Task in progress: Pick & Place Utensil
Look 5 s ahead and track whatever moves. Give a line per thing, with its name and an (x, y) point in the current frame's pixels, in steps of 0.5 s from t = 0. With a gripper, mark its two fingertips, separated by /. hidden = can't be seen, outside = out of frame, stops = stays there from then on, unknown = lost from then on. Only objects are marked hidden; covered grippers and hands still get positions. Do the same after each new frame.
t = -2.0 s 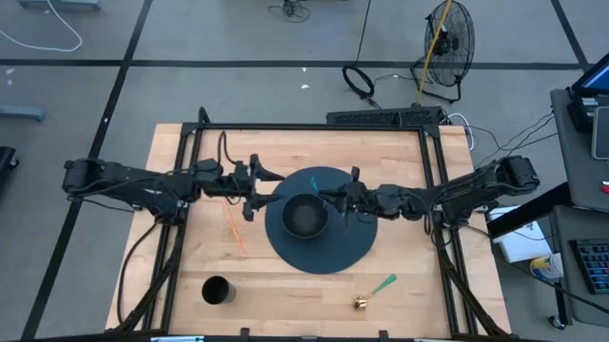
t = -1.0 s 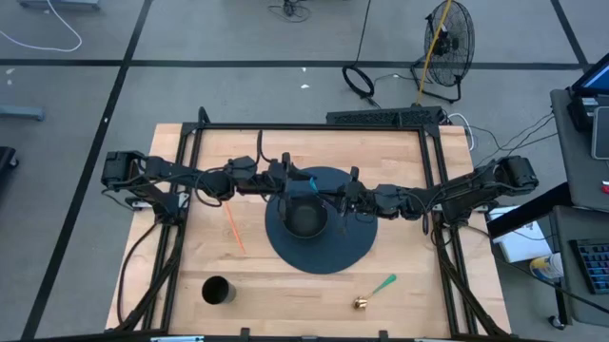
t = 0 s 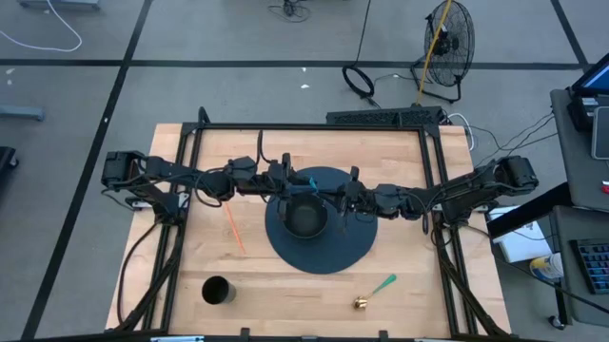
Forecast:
blue-handled fork: (321, 198) (320, 198) (320, 196) (320, 196) (319, 196) (317, 196) (314, 195) (308, 195) stops
robot's right gripper: (317, 191)/(317, 191) (316, 192)/(316, 192) (317, 191)/(317, 191) (317, 192)/(317, 192) (317, 192)/(317, 191) (317, 196)/(320, 189) (322, 204)/(328, 188) (330, 217)/(336, 197) (342, 226)/(347, 205) (354, 230)/(360, 209) (357, 232)/(364, 213)

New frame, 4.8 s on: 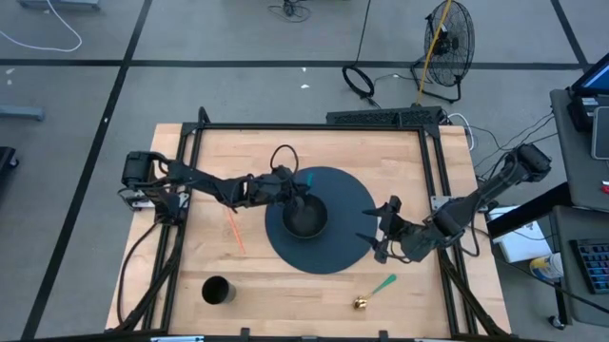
blue-handled fork: (304, 196) (304, 196) (306, 201) (309, 206) stops
robot's right gripper: (356, 232)/(362, 212) (357, 233)/(364, 214) (367, 276)/(365, 256) (370, 290)/(366, 270) (376, 297)/(373, 282) (381, 295)/(378, 283) (386, 289)/(384, 280) (383, 293)/(381, 288) (380, 297)/(378, 291) (379, 296)/(377, 290) (382, 291)/(382, 289)

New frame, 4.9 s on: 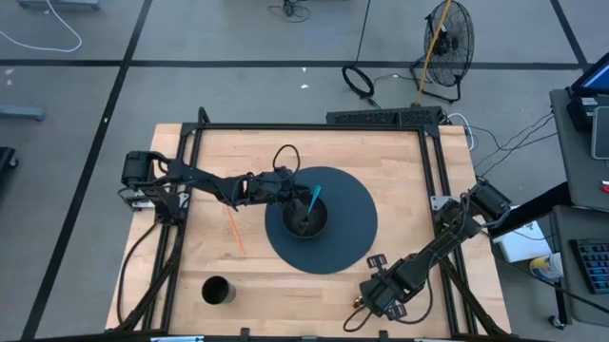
green-handled gold spoon: (374, 292) (373, 284) (379, 258) (377, 259) (376, 267) (375, 267) (375, 267) (375, 267) (372, 265) (369, 263) (367, 262)
robot's right gripper: (382, 293)/(381, 289) (385, 281)/(385, 281) (387, 261)/(387, 261) (383, 268)/(383, 268) (379, 268)/(379, 268) (378, 275)/(378, 265) (400, 264)/(400, 264) (398, 257)/(398, 257) (392, 245)/(392, 245) (379, 234)/(379, 234) (385, 247)/(385, 247)

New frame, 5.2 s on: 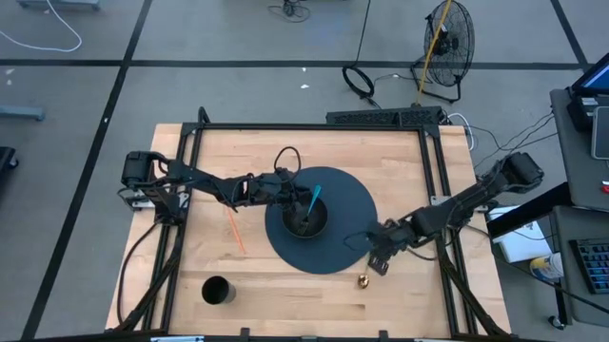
green-handled gold spoon: (366, 262) (366, 262) (366, 262) (366, 262) (366, 262) (367, 262) (370, 263) (379, 266) (391, 268) (392, 263) (391, 257)
robot's left gripper: (309, 189)/(310, 192) (309, 191)/(311, 194) (309, 191)/(311, 194) (310, 193)/(311, 196) (310, 199)/(311, 202) stops
robot's right gripper: (370, 254)/(370, 253) (362, 260)/(367, 256) (369, 263)/(377, 259) (368, 269)/(376, 266) (363, 258)/(370, 256) (364, 262)/(371, 260) (368, 265)/(374, 264) (386, 269)/(386, 268) (397, 265)/(397, 265) (396, 261)/(396, 261) (392, 255)/(392, 255)

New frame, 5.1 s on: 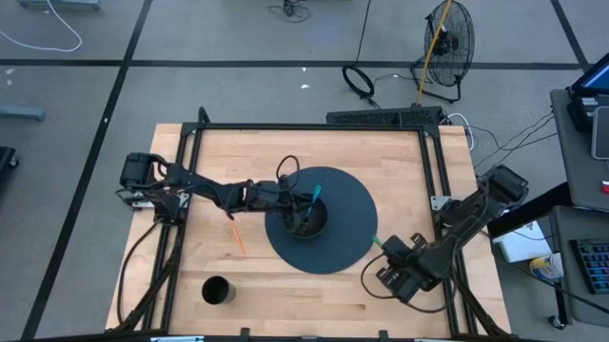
green-handled gold spoon: (391, 256) (372, 246) (353, 236) (339, 233) (332, 230) (326, 226) (322, 224) (321, 223) (320, 221) (319, 220) (314, 215)
robot's left gripper: (313, 201)/(314, 204) (320, 211)/(320, 215) (321, 219)/(320, 223) (321, 216)/(318, 232) (322, 214)/(319, 229) (322, 216)/(319, 230) (322, 216)/(319, 229) (321, 220)/(321, 222) (321, 219)/(321, 220) (321, 218)/(321, 220) (316, 211)/(316, 212)
robot's right gripper: (391, 254)/(391, 254) (375, 241)/(375, 241) (349, 229)/(349, 229) (328, 230)/(328, 230) (324, 227)/(324, 227) (321, 222)/(321, 222) (319, 221)/(319, 221) (319, 221)/(319, 221) (319, 222)/(319, 221) (320, 224)/(322, 215) (331, 222)/(333, 211)

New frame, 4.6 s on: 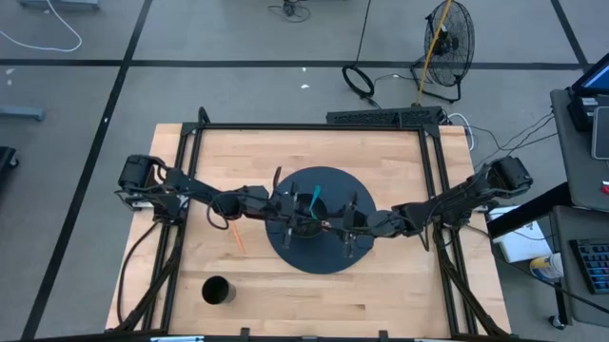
green-handled gold spoon: (319, 219) (313, 214) (307, 208) (303, 204) (302, 204) (302, 203) (303, 207) (308, 210) stops
robot's left gripper: (321, 218)/(321, 220) (314, 207)/(314, 209) (309, 199)/(309, 201) (307, 201)/(307, 202) (308, 201)/(308, 202) (306, 198)/(307, 200) (305, 192)/(307, 196) (306, 190)/(308, 196) (294, 188)/(294, 196) (247, 201)/(246, 210) (235, 241)/(232, 249)
robot's right gripper: (320, 225)/(322, 215) (334, 222)/(336, 211) (346, 225)/(348, 214) (351, 219)/(353, 208) (351, 218)/(353, 208) (351, 218)/(352, 209) (352, 220)/(353, 211) (352, 220)/(353, 211) (352, 221)/(353, 211) (350, 223)/(351, 213) (347, 233)/(347, 224)

